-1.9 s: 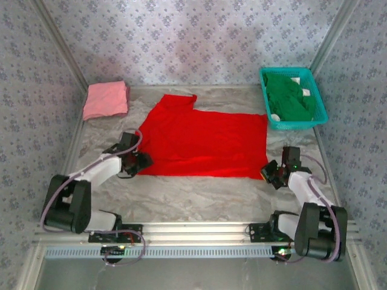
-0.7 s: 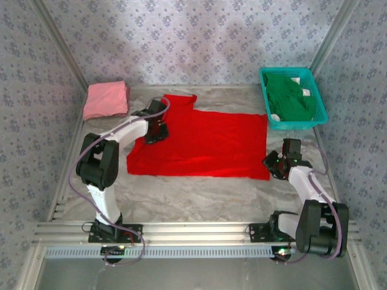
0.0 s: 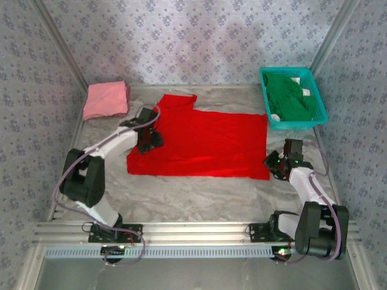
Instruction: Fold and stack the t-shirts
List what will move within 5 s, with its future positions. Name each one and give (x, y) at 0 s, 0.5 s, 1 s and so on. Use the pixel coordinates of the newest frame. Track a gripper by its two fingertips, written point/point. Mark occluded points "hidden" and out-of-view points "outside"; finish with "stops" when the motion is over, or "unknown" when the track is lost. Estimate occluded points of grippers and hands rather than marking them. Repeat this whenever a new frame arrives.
robot's left gripper: (148, 147)/(159, 143) (152, 153)/(161, 149) (161, 136)/(161, 136) (153, 145)/(161, 142) (146, 150)/(157, 146) (153, 148)/(158, 146) (160, 138)/(160, 138) (176, 126)/(182, 125) (144, 137)/(153, 134) (136, 148)/(145, 144) (130, 165)/(139, 159)
robot's right gripper: (266, 163)/(266, 163) (265, 165)/(265, 165) (265, 165)/(265, 165) (265, 166)/(265, 166) (265, 166)/(265, 166) (265, 166)/(265, 166) (265, 166)/(265, 166) (265, 166)/(265, 166) (264, 164)/(264, 164) (262, 166)/(262, 166) (261, 171)/(261, 171)

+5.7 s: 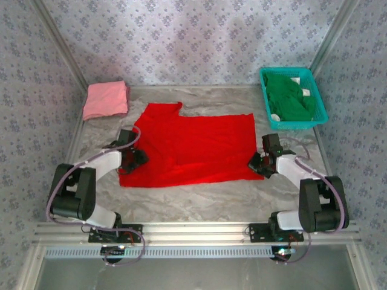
robot's left gripper: (135, 166)/(144, 161) (136, 173)/(146, 167) (137, 107)/(148, 102) (149, 111)/(158, 107) (154, 115)/(163, 111) (159, 114)/(160, 113) (158, 110)/(158, 110) (145, 99)/(145, 99) (133, 99)/(133, 99) (129, 98)/(129, 98) (134, 92)/(134, 92)
robot's right gripper: (251, 168)/(252, 168) (255, 178)/(256, 179) (250, 130)/(253, 132) (237, 124)/(243, 126) (235, 125)/(240, 127) (235, 125)/(240, 127) (236, 116)/(242, 118) (248, 114)/(255, 117) (246, 114)/(255, 116) (238, 110)/(246, 112) (237, 108)/(238, 108)

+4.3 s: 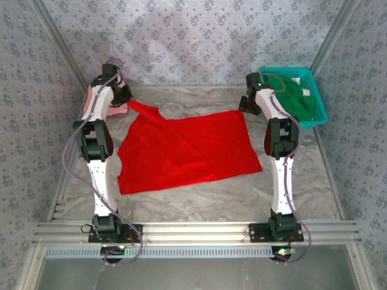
red t-shirt: (184, 151) (183, 150) (183, 150) (190, 139) (194, 132) (195, 135) (194, 137) (194, 140) (194, 142) stops
robot's left gripper: (128, 100)/(128, 100) (132, 95)/(132, 95) (137, 91)/(137, 91) (142, 80)/(142, 80) (142, 84)/(142, 84) (143, 99)/(143, 99) (133, 111)/(133, 111) (133, 122)/(133, 122) (133, 127)/(133, 127) (131, 154)/(141, 150) (148, 151)/(157, 148)
robot's right gripper: (243, 110)/(252, 113) (235, 108)/(243, 111) (237, 109)/(238, 109) (251, 97)/(252, 97) (258, 96)/(258, 96) (257, 101)/(257, 102) (260, 101)/(260, 101) (261, 106)/(261, 106) (263, 110)/(264, 110) (263, 119)/(268, 121) (233, 123)/(237, 123)

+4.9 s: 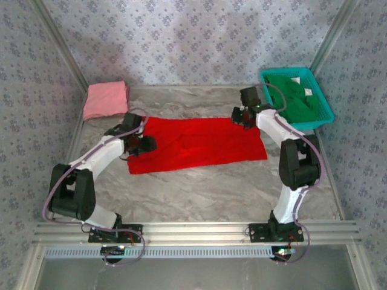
red t-shirt: (194, 143) (192, 150) (190, 158) stops
robot's left gripper: (142, 150)/(153, 147) (149, 157)/(156, 153) (139, 151)/(145, 147) (133, 141)/(141, 138) (143, 147)/(153, 143) (152, 146)/(157, 144) (153, 140)/(153, 140) (144, 142)/(160, 142) (148, 144)/(150, 144) (152, 138)/(152, 138) (153, 144)/(158, 144)
robot's right gripper: (235, 119)/(240, 120) (233, 131)/(234, 131) (233, 158)/(235, 158) (221, 148)/(224, 150) (230, 155)/(235, 157) (229, 155)/(234, 157) (230, 154)/(234, 156) (230, 155)/(235, 158) stops

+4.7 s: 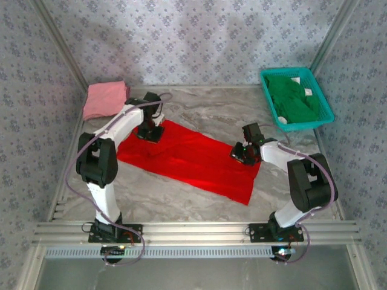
robot's left gripper: (155, 142)/(155, 142) (145, 140)/(156, 141) (140, 162)/(147, 160) (144, 161)/(153, 158) (150, 162)/(151, 161) (142, 156)/(142, 156) (124, 146)/(124, 146) (124, 152)/(130, 151) (133, 122)/(138, 120) (154, 121)/(157, 120) (178, 102)/(181, 101)
robot's right gripper: (232, 156)/(237, 159) (233, 156)/(238, 159) (233, 156)/(238, 159) (233, 156)/(238, 159) (233, 156)/(238, 159) (233, 156)/(238, 159) (233, 156)/(238, 159) (235, 156)/(241, 159) (238, 154)/(239, 154) (247, 169)/(247, 169) (243, 172)/(243, 172)

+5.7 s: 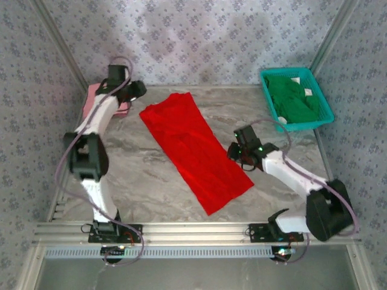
red t-shirt: (195, 153) (195, 153) (198, 152) (195, 150) (192, 148) (194, 144) (197, 140) stops
robot's left gripper: (137, 94)/(144, 90) (153, 140)/(158, 138) (160, 128)/(164, 126) (174, 114)/(178, 112) (153, 131)/(159, 129) (158, 164)/(164, 162) (154, 185)/(162, 180) (162, 188)/(170, 184) (169, 190)/(176, 187) (164, 190)/(172, 188) (165, 190)/(170, 188)
robot's right gripper: (231, 153)/(236, 155) (215, 143)/(216, 143) (215, 149)/(215, 149) (208, 154)/(210, 155) (214, 129)/(214, 129) (221, 119)/(221, 119) (221, 109)/(222, 109) (217, 128)/(221, 129) (222, 159)/(226, 160) (223, 178)/(227, 180) (220, 183)/(225, 185)

